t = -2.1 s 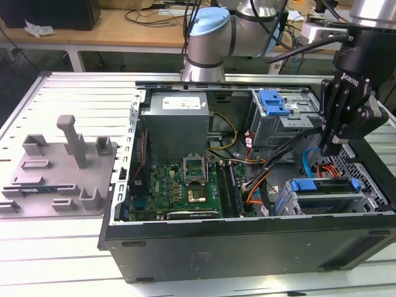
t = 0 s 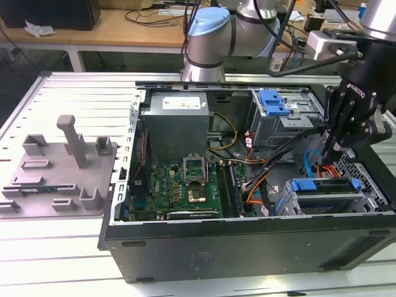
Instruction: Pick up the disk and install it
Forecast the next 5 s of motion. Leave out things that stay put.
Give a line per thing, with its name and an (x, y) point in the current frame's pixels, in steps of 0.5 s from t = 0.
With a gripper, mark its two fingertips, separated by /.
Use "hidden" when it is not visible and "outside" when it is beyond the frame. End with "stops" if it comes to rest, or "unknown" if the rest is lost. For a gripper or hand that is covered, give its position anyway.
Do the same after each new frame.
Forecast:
gripper: (330, 157)/(332, 159) (332, 159)/(334, 162) (336, 166)/(337, 169) (335, 167)/(337, 170) (336, 171)/(338, 174) (335, 172)/(337, 175) (335, 173)/(337, 176) (335, 174)/(337, 177) (335, 175)/(336, 178) (334, 176)/(336, 180) (333, 178)/(335, 181)

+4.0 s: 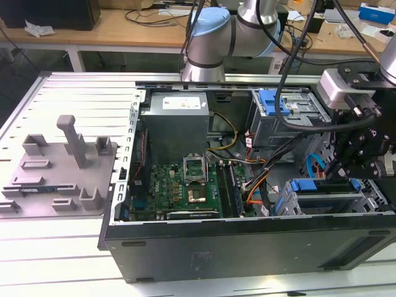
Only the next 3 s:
gripper: (335, 175)/(336, 178) (334, 176)/(336, 180) (333, 178)/(335, 181) (332, 179)/(334, 182) (341, 163)/(345, 170) (345, 162)/(345, 163) (345, 162)/(345, 163)

